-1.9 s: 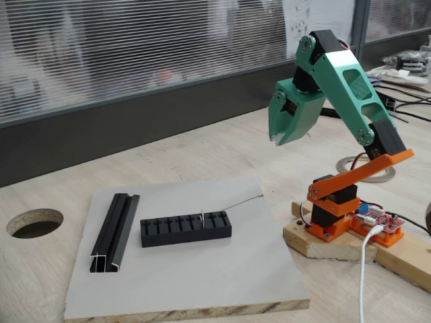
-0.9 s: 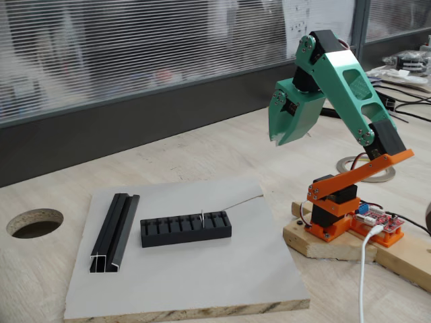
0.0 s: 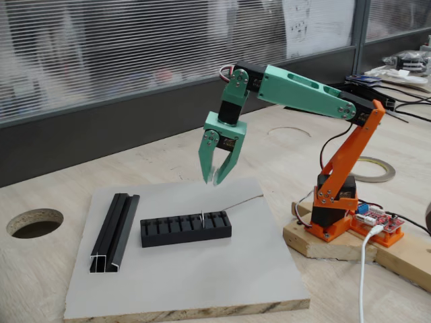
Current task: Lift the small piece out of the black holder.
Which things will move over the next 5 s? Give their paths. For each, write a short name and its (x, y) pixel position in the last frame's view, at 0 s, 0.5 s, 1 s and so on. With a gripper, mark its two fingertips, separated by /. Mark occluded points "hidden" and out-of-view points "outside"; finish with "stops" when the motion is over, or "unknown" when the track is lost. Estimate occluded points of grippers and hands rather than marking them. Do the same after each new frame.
gripper: (222, 189)/(217, 187) (220, 193)/(215, 192) (218, 197)/(191, 188) (227, 223)/(191, 220) (219, 230)/(183, 229) (219, 230)/(183, 229) (222, 233)/(188, 232) stops

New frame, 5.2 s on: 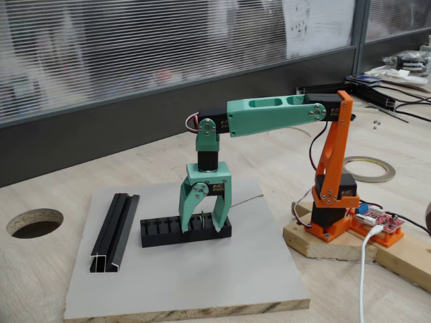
gripper: (223, 234)/(188, 234) (223, 235)/(194, 235) (222, 235)/(209, 235) (215, 234)/(201, 234) (215, 234)/(201, 233) (215, 234)/(202, 234) (216, 237)/(204, 237) (216, 237)/(204, 237) (215, 236)/(206, 236) (215, 236)/(212, 235) (212, 227)/(210, 227)

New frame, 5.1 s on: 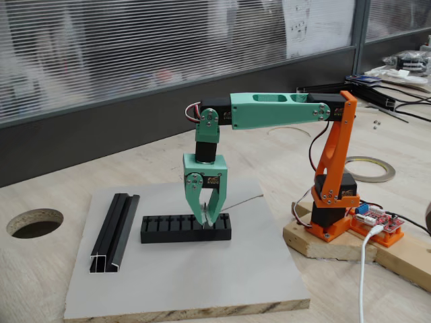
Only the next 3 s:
small metal piece: (205, 215) (199, 189) (198, 159) (204, 137) (206, 131) stops
gripper: (212, 227)/(210, 227) (203, 204)/(201, 203) (203, 170)/(202, 169) (210, 149)/(208, 147) (212, 143)/(211, 141) (212, 143)/(211, 141) unknown

